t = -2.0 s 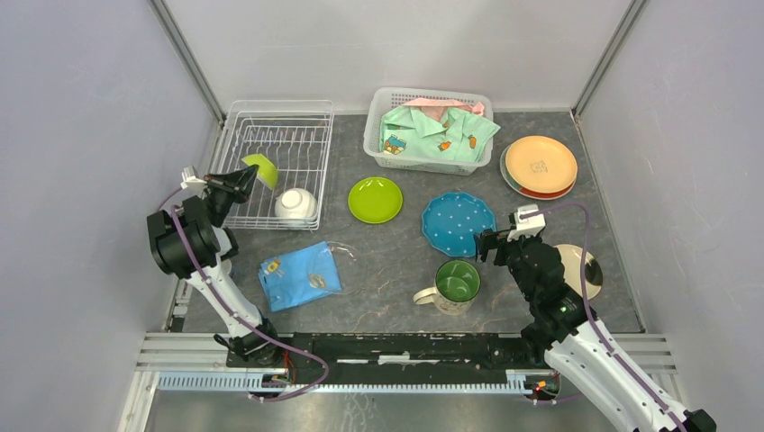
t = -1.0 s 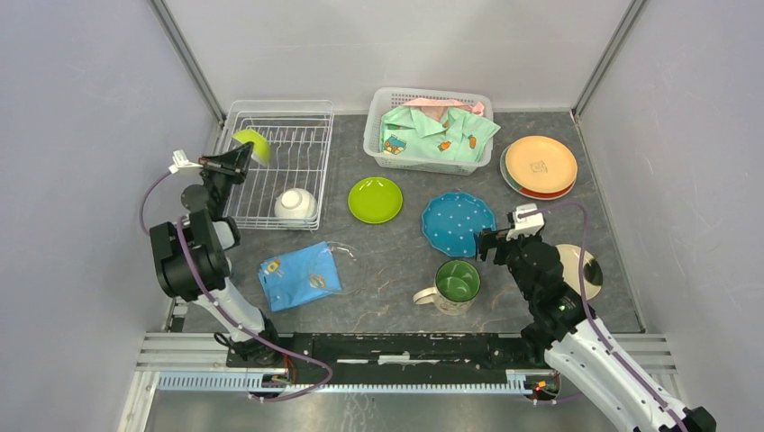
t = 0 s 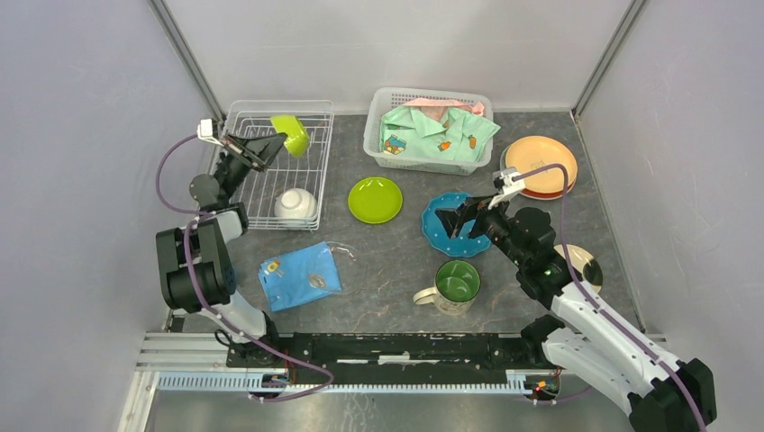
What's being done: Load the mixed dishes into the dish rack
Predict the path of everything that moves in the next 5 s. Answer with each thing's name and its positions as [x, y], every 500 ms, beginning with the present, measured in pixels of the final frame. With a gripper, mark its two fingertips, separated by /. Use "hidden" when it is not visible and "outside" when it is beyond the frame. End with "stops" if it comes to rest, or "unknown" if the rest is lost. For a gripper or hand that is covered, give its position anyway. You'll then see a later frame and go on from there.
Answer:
green bowl with white inside: [290, 135] [256, 145] [258, 167] [252, 179] [254, 180] [253, 193] stops
left gripper: [286, 134]/[283, 141] [255, 143]/[252, 150] [256, 162]/[254, 170] [252, 168]/[250, 177] [262, 167]/[255, 175] [273, 180]/[262, 187] [275, 181]/[264, 189] [268, 164]/[257, 175] [263, 152]/[251, 165] [259, 154]/[249, 167] [258, 157]/[248, 171]

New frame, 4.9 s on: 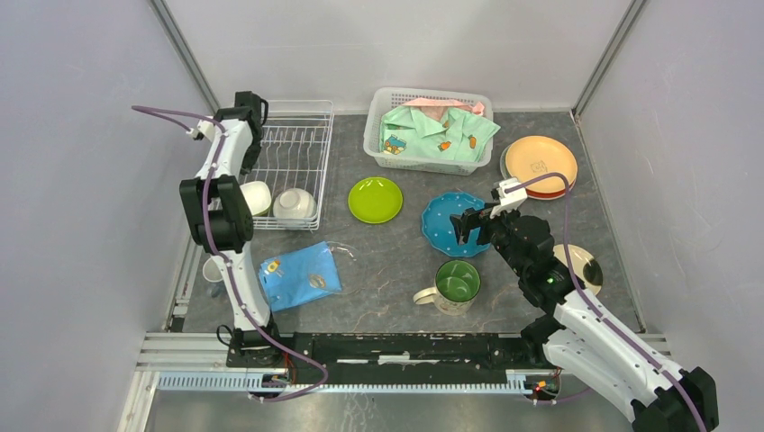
green bowl with white inside: [252, 198] [252, 198] [252, 198] [257, 188] [264, 176] [262, 172] [260, 168] [265, 177] stops
left gripper: [258, 156]/[248, 169] [259, 166]/[249, 179] [260, 176]/[250, 188] [263, 168]/[256, 180] [266, 158]/[261, 171] [263, 159]/[258, 171] [260, 159]/[256, 170] [264, 167]/[260, 177] stops

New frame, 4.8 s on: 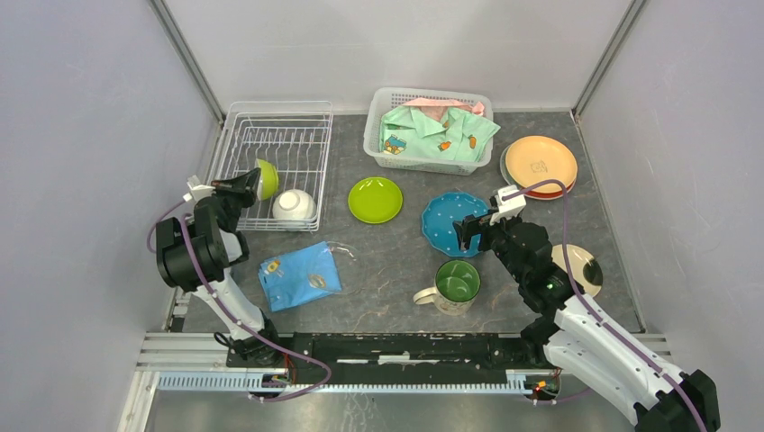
green bowl with white inside: [266, 179] [268, 181] [270, 182] [270, 177] [272, 178] [272, 178] [272, 178] [272, 177] [268, 174] [255, 167] [268, 176]
left gripper: [260, 168]/[258, 179] [260, 170]/[258, 180] [259, 170]/[257, 180] [257, 160]/[251, 175] [297, 152]/[282, 160] [305, 167]/[293, 169] [309, 172]/[297, 172] [309, 172]/[297, 172] [300, 170]/[289, 170] [272, 154]/[263, 159] [270, 158]/[262, 165]

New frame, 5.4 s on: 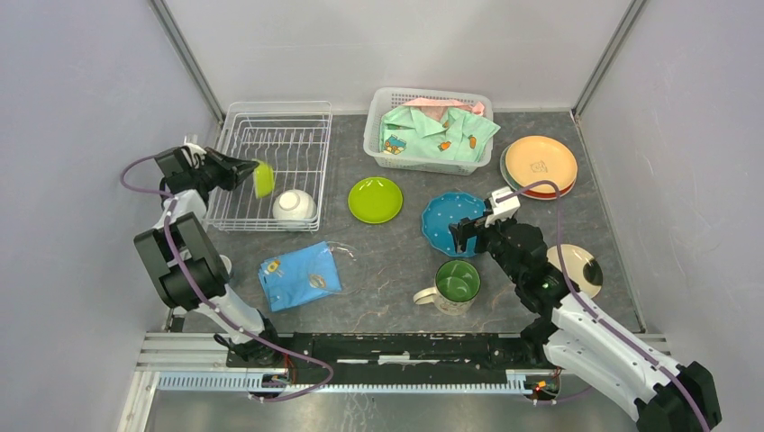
green bowl with white inside: [263, 180] [259, 187] [256, 189] [254, 186] [250, 183] [244, 184] [243, 189] [245, 190] [245, 191] [245, 192] [247, 201]
left gripper: [259, 164]/[254, 169] [252, 172]/[249, 178] [249, 175]/[245, 182] [246, 177]/[242, 183] [239, 182]/[236, 188] [233, 192]/[229, 199] [238, 176]/[229, 185] [246, 162]/[233, 173] [255, 178]/[240, 187] [256, 181]/[241, 190] [259, 190]/[242, 199]

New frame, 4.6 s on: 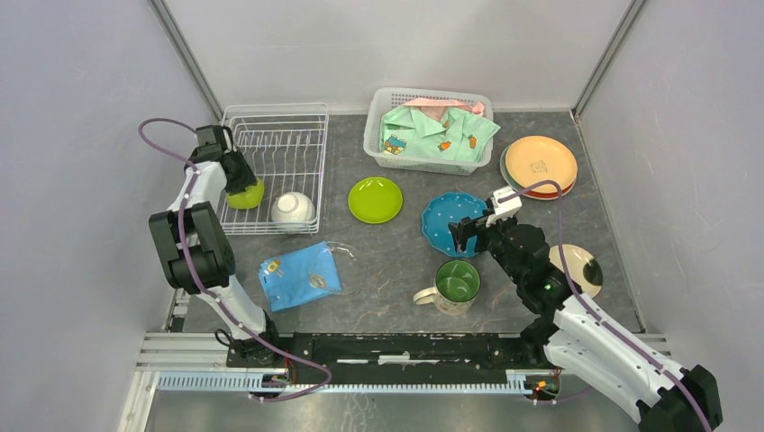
green bowl with white inside: [245, 192] [248, 204] stops
left gripper: [257, 181]/[241, 191] [260, 194]/[242, 202] [263, 195]/[244, 204] [265, 162]/[270, 186] [278, 138]/[299, 172] [280, 148]/[304, 181] [278, 155]/[302, 184] [277, 158]/[301, 185] stops
right gripper: [449, 224]/[457, 251] [448, 225]/[457, 252] [446, 226]/[456, 253] [445, 228]/[455, 254] [439, 224]/[448, 248] [416, 215]/[430, 238] [375, 238]/[394, 256] [365, 263]/[373, 287] [358, 279]/[361, 299] [352, 286]/[355, 298] [351, 287]/[355, 294]

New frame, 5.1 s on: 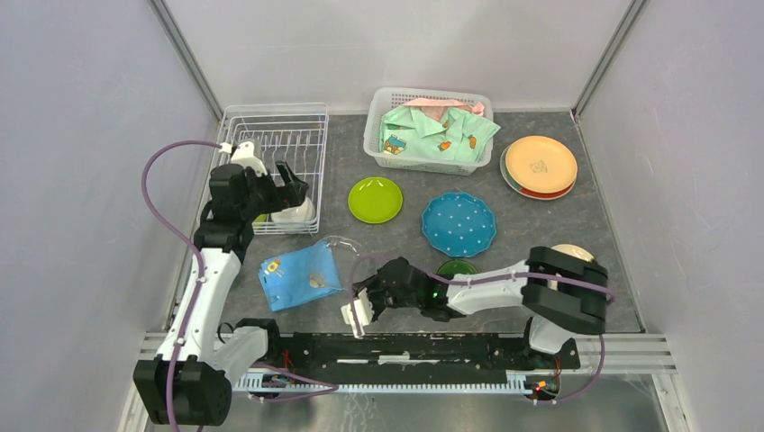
clear glass plate: [337, 263] [360, 245] [362, 224] [376, 229] [375, 233] [370, 227] [354, 168] [329, 137] [298, 131] stops
left gripper: [281, 162]/[308, 187] [294, 166]/[333, 186] [363, 192]/[372, 207] [382, 218]/[384, 230] [387, 232]/[390, 240] [386, 223]/[388, 231] [365, 162]/[364, 177] [339, 122]/[337, 138] [309, 102]/[307, 113] stops
right gripper: [353, 284]/[357, 291] [377, 266]/[381, 271] [381, 240]/[383, 244] [395, 239]/[397, 243] [400, 237]/[403, 242] [402, 230]/[407, 237] [418, 226]/[433, 243] [433, 223]/[448, 244] [448, 221]/[454, 241] [449, 217]/[455, 238] [449, 215]/[455, 236]

